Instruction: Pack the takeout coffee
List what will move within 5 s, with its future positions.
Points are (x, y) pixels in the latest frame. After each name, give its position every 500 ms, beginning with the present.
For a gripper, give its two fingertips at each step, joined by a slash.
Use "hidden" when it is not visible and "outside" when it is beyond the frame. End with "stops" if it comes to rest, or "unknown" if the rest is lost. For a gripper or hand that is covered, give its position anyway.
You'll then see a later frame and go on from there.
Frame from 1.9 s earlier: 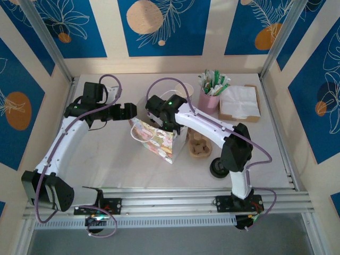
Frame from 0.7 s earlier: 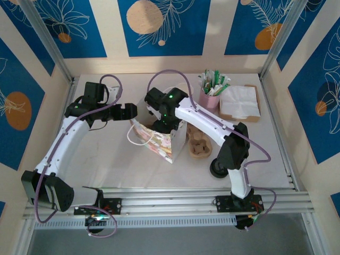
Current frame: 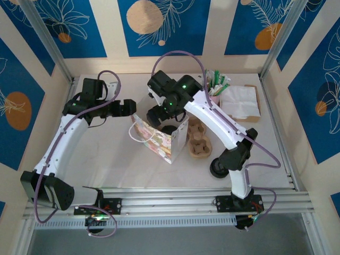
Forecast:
green wrapped straw: (212, 88) (212, 88) (212, 88) hidden (212, 88) (212, 88) (212, 88) (212, 88) (220, 78) (207, 87) (183, 104)
robot's left gripper: (119, 109)/(135, 108) (118, 107)/(135, 105) (111, 106)/(129, 105) (103, 111)/(122, 110) (101, 117)/(120, 115) (102, 120)/(120, 118) (102, 123)/(120, 121) (102, 123)/(120, 121) (104, 121)/(121, 119) (106, 114)/(122, 110) (103, 114)/(119, 109)
robot's right gripper: (155, 122)/(172, 112) (158, 116)/(172, 108) (170, 110)/(182, 104) (194, 93)/(208, 90) (225, 83)/(238, 86) (218, 76)/(229, 78) (216, 73)/(222, 73) (219, 73)/(221, 73) (228, 67)/(229, 67) (249, 76)/(250, 76) (189, 96)/(189, 96)

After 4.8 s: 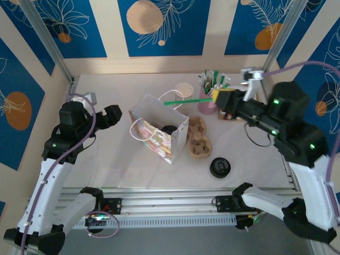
green wrapped straw: (190, 101) (172, 109) (155, 118) hidden hidden hidden hidden hidden hidden hidden hidden
robot's left gripper: (104, 114)/(119, 109) (102, 118)/(117, 112) (102, 119)/(117, 114) (103, 120)/(118, 115) (105, 121)/(121, 116) (107, 121)/(122, 116) (107, 122)/(122, 118) (106, 123)/(122, 118) (106, 123)/(122, 118) (98, 118)/(118, 116) (103, 105)/(122, 112)
robot's right gripper: (213, 91)/(214, 91) (176, 101)/(176, 101) (155, 108)/(155, 108) (149, 111)/(154, 107) (196, 79)/(209, 78) (237, 101)/(246, 107) (242, 110)/(248, 119) (239, 111)/(243, 119) (240, 111)/(243, 117) (244, 109)/(244, 110) (245, 89)/(245, 89)

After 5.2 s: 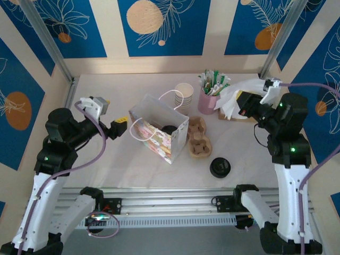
white paper napkin: (238, 98) (204, 104) (170, 111) (154, 112) (150, 112) (149, 110) (150, 103) (145, 105) (144, 107) (151, 103) (160, 96)
robot's left gripper: (111, 102)/(128, 116) (126, 100)/(138, 120) (138, 98)/(149, 123) (142, 101)/(152, 126) (144, 106)/(150, 118) (142, 102)/(142, 103) (142, 96)/(142, 97) (141, 98)/(142, 98) (140, 97)/(141, 97) (133, 92)/(147, 116) (121, 106)/(138, 128)
robot's right gripper: (239, 92)/(239, 92) (196, 105)/(196, 104) (165, 114)/(165, 114) (145, 121)/(145, 120) (144, 127)/(144, 127) (154, 129)/(161, 117) (161, 103)/(174, 98) (151, 105)/(162, 101) (151, 114)/(154, 109) (155, 111)/(156, 111) (168, 100)/(168, 99)

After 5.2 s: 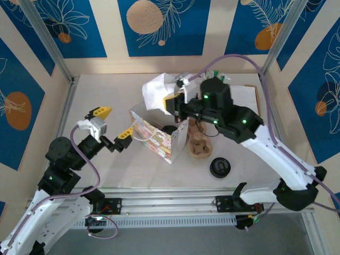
white paper napkin: (162, 93) (153, 103) (154, 115) (160, 118) stops
robot's left gripper: (113, 109)/(133, 126) (109, 116)/(129, 126) (102, 116)/(124, 125) (100, 115)/(123, 122) (92, 101)/(118, 107) (77, 98)/(101, 95) (88, 121)/(108, 118) (93, 122)/(112, 121) (98, 120)/(117, 120) stops
robot's right gripper: (164, 101)/(165, 101) (156, 109)/(157, 109) (155, 118)/(155, 118) (151, 120)/(159, 114) (184, 105)/(206, 95) (234, 106)/(256, 114) (227, 120)/(246, 123) (221, 118)/(239, 120) (216, 117)/(234, 118) stops

